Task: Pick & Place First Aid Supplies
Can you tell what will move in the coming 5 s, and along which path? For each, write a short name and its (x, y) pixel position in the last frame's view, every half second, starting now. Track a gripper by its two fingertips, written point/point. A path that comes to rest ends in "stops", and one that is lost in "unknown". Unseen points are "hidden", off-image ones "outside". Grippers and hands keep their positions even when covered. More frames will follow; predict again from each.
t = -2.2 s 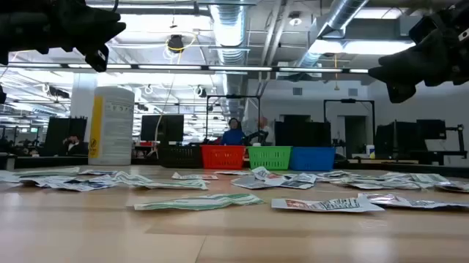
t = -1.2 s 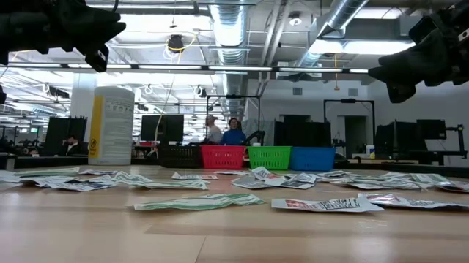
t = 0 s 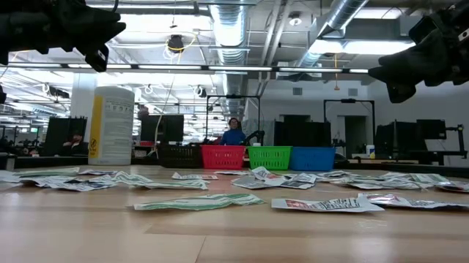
robot's left gripper: (125, 27)/(121, 20) (127, 20)/(122, 13) (132, 17)/(130, 10) (128, 11)/(127, 4) (132, 17)/(131, 10) (153, 36)/(154, 30) (199, 32)/(199, 27) (198, 45)/(198, 39) (194, 45)/(193, 40) stops
robot's right gripper: (377, 65)/(368, 74) (377, 65)/(368, 74) (377, 65)/(368, 74) (373, 53)/(365, 63) (368, 17)/(364, 29) (358, 42)/(358, 53) (340, 76)/(342, 82) (344, 98)/(345, 104) (372, 139)/(375, 143) (414, 162)/(416, 166) (428, 167)/(430, 170)

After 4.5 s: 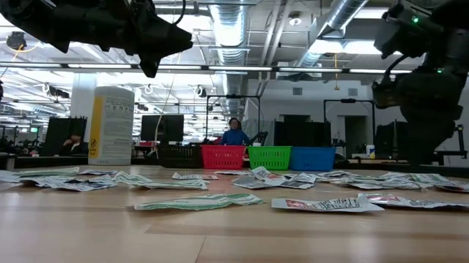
robot's right gripper: (414, 162)/(416, 166) (428, 167)/(430, 170) (432, 167)/(438, 171) (433, 168)/(439, 172) (432, 175)/(441, 180) (422, 172)/(433, 179) (422, 173)/(433, 180) (421, 175)/(433, 182) (426, 178)/(433, 182) (430, 180)/(432, 181) (440, 181)/(440, 181)

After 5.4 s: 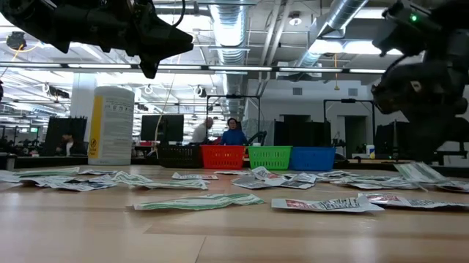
green and white bandage packet: (421, 173) (409, 174) (406, 180) (406, 180) (406, 180) (406, 180) (408, 180) (411, 180) (413, 178) (399, 163) (357, 134)
robot's right gripper: (420, 161)/(420, 161) (396, 136)/(396, 136) (384, 121)/(384, 121) (386, 105)/(375, 116) (408, 153)/(379, 153) (425, 191)/(396, 186) (423, 186)/(405, 183) (420, 184)/(415, 183) (417, 183)/(417, 183) (397, 163)/(396, 163) (344, 131)/(344, 131)

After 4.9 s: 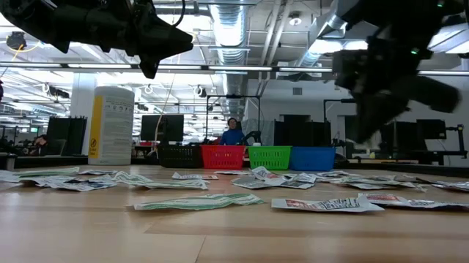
green and white bandage packet: (368, 141) (320, 112) (305, 118) (308, 132) (306, 134) hidden hidden hidden hidden hidden hidden
robot's left gripper: (192, 46)/(191, 40) (193, 49)/(193, 43) (194, 61)/(195, 57) (192, 66)/(194, 63) (192, 68)/(193, 64) (192, 67)/(194, 63) (192, 67)/(194, 62) (192, 67)/(194, 62) (194, 61)/(195, 56) (194, 53)/(194, 47) (193, 49)/(193, 43)
robot's right gripper: (356, 140)/(356, 140) (308, 105)/(308, 105) (296, 115)/(296, 115) (305, 133)/(305, 133) (301, 134)/(301, 133) (301, 135)/(301, 132) (292, 134)/(291, 127) (284, 130)/(280, 124) (291, 137)/(285, 133) (324, 149)/(313, 146) (364, 158)/(354, 156)

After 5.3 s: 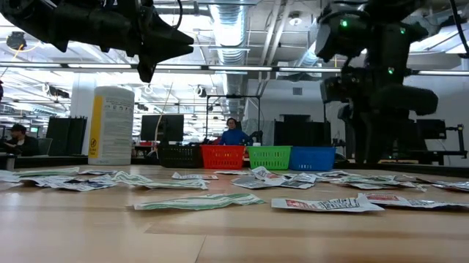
green and white bandage packet: (370, 178) (369, 177) (368, 175) (366, 174) (344, 154) (328, 138) (313, 123) (303, 116) (306, 136) (306, 135) hidden
robot's right gripper: (371, 167)/(360, 164) (377, 181)/(366, 176) (374, 180)/(368, 178) (374, 177)/(370, 175) (355, 158)/(352, 157) (302, 118)/(301, 117) (298, 111)/(298, 110) (304, 121)/(306, 120) (308, 138)/(310, 136) stops

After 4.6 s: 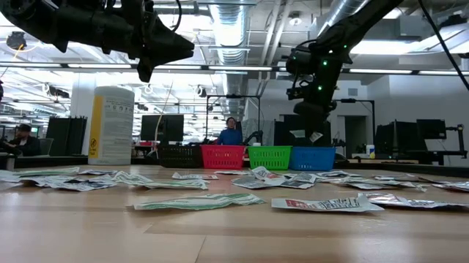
red and white ointment packet: (267, 175) (267, 175) (267, 175) (267, 175) (267, 175) (267, 175) (263, 173) (257, 174) stops
robot's right gripper: (308, 138)/(310, 136) (307, 139)/(312, 136) (305, 139)/(310, 135) (274, 121)/(275, 122) (261, 111)/(256, 110) (258, 141)/(253, 139) (266, 174)/(260, 171) (268, 174)/(261, 172) (260, 159)/(254, 157) (260, 166)/(254, 164) (261, 175)/(255, 173)

